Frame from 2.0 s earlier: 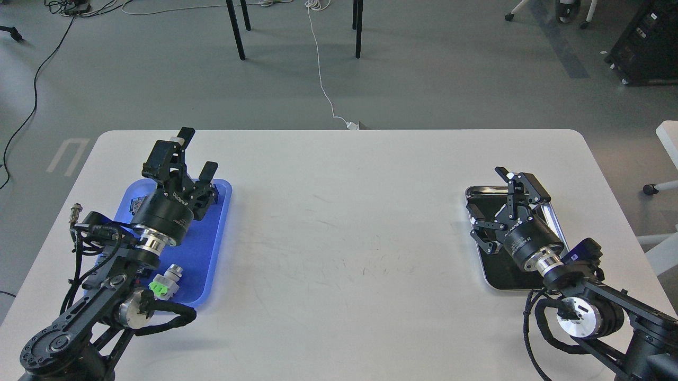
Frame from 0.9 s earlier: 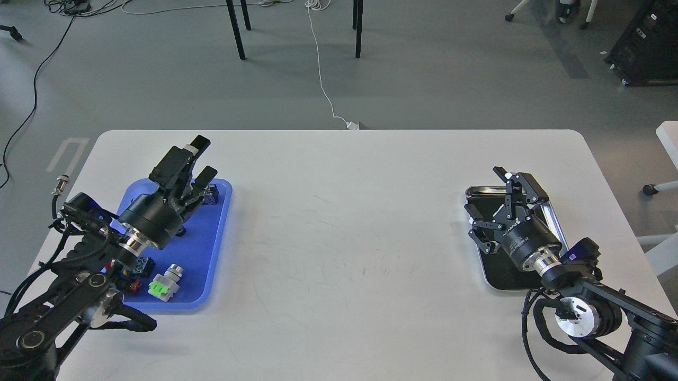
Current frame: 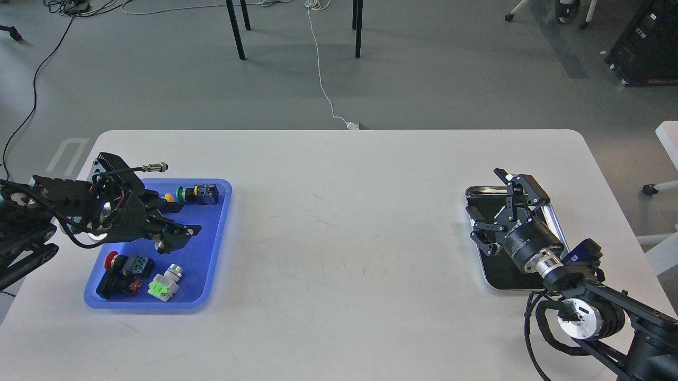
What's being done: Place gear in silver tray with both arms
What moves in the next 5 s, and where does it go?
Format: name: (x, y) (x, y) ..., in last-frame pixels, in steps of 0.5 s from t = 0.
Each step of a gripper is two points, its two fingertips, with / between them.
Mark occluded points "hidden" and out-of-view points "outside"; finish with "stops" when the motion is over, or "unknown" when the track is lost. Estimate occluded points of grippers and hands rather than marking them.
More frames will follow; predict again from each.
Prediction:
small black gear: hidden (181, 232) (181, 232) (182, 232) (182, 233) (186, 222) (256, 205) (349, 236) (369, 255) (365, 258) (363, 261)
robot's left gripper: (199, 228)/(184, 211) (191, 234)/(176, 218) (189, 236)/(174, 221) (189, 238)/(174, 224) (184, 237)/(179, 232) (190, 225)/(186, 220) (271, 204)/(267, 197) (365, 227)/(363, 219) (376, 248)/(373, 240) (379, 256)/(376, 246) (371, 270)/(366, 249)
robot's right gripper: (497, 170)/(470, 204) (496, 172)/(470, 206) (498, 172)/(471, 206) (498, 173)/(471, 207) (498, 173)/(472, 207) (498, 173)/(471, 207) (499, 172)/(472, 206) (510, 170)/(483, 204) (515, 172)/(488, 206) stops

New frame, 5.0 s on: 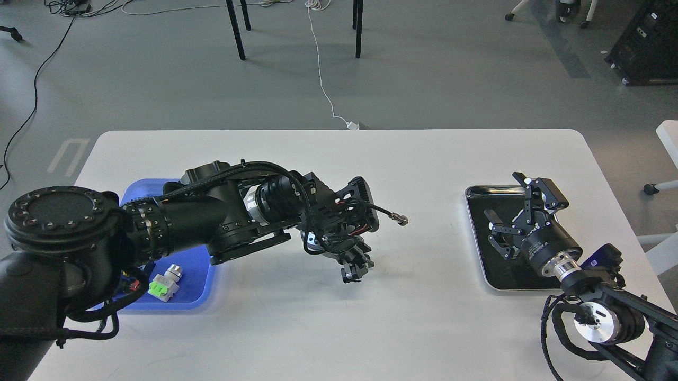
robot's left gripper: (371, 271)/(365, 248) (460, 255)/(438, 216) (318, 122)/(317, 150) (178, 137)/(204, 168) stops
robot's right gripper: (515, 174)/(488, 208) (515, 174)/(488, 208) (499, 171)/(476, 206) (422, 171)/(436, 192) (363, 233)/(384, 204) (355, 259)/(367, 221) (361, 267)/(366, 240) (364, 272)/(369, 246) (366, 271)/(369, 253) (365, 270)/(369, 252) (366, 268)/(368, 261)

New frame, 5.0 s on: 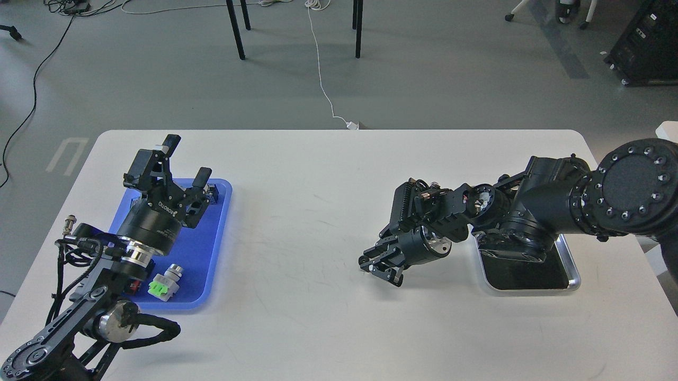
small black gear: (363, 260) (360, 254) (427, 188) (499, 188) (522, 208) (518, 221) (507, 229) (507, 229) (507, 229) hidden hidden
robot's left gripper: (174, 138)/(205, 168) (174, 138)/(205, 168) (175, 137)/(206, 167) (179, 137)/(211, 167) (181, 136)/(214, 166) (183, 138)/(216, 168) (183, 138)/(216, 168) (183, 140)/(215, 170) (224, 154)/(223, 176) (194, 227)/(171, 207) (175, 240)/(156, 224)
robot's right gripper: (367, 268)/(368, 261) (363, 257)/(364, 251) (418, 196)/(420, 190) (504, 187)/(507, 181) (520, 218)/(524, 212) (514, 229)/(519, 218) (484, 220)/(505, 190) (462, 118)/(472, 144) (500, 137)/(479, 173) (493, 146)/(474, 183) (493, 149)/(475, 185)

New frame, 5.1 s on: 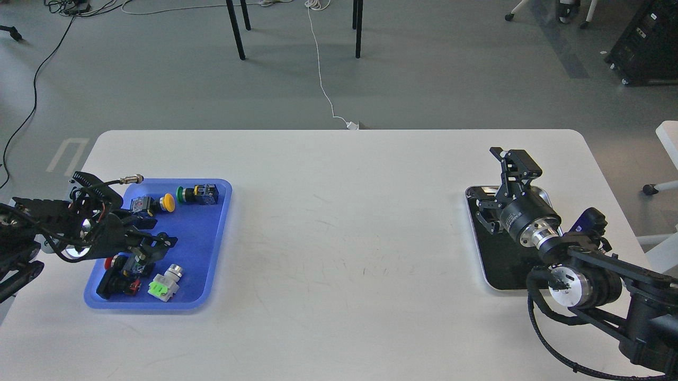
small black gear: (162, 237) (162, 237) (174, 230) (233, 215) (322, 221) (353, 248) (384, 275) (390, 278) (391, 279) (391, 279) hidden
robot's left gripper: (175, 241)/(156, 225) (169, 243)/(157, 234) (168, 240)/(162, 236) (225, 209)/(219, 202) (357, 238)/(354, 229) (396, 267)/(394, 257) (392, 281)/(387, 259) (418, 295)/(410, 252) (351, 147)/(340, 166) (177, 148)/(204, 178) (156, 142)/(191, 171)
robot's right gripper: (493, 149)/(475, 185) (493, 151)/(475, 187) (493, 151)/(474, 187) (493, 151)/(474, 187) (496, 149)/(477, 185) (497, 149)/(478, 185) (498, 149)/(479, 185) (498, 149)/(479, 185) (453, 165)/(458, 194) (409, 215)/(435, 203) (364, 296)/(378, 259)

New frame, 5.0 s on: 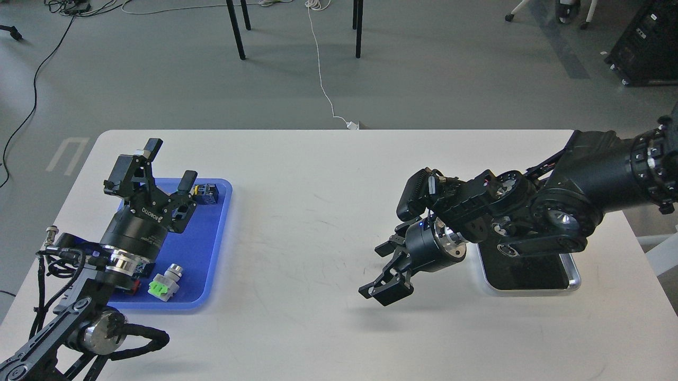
small black gear: hidden (391, 279) (391, 279) (391, 279) (411, 271) (475, 243) (516, 233) (519, 247) (520, 256) (520, 256) hidden
robot's left gripper: (156, 142)/(191, 171) (161, 141)/(197, 170) (161, 139)/(197, 168) (163, 140)/(199, 169) (163, 140)/(200, 169) (164, 139)/(201, 168) (168, 140)/(204, 169) (169, 140)/(206, 169) (170, 140)/(206, 169) (172, 143)/(208, 172) (183, 151)/(217, 180)
robot's right gripper: (364, 297)/(378, 260) (378, 295)/(387, 264) (384, 293)/(390, 269) (388, 289)/(391, 277) (386, 283)/(388, 276) (469, 214)/(472, 207) (515, 242)/(518, 236) (521, 262)/(529, 247) (499, 253)/(519, 223) (421, 122)/(438, 141) (452, 126)/(438, 163)

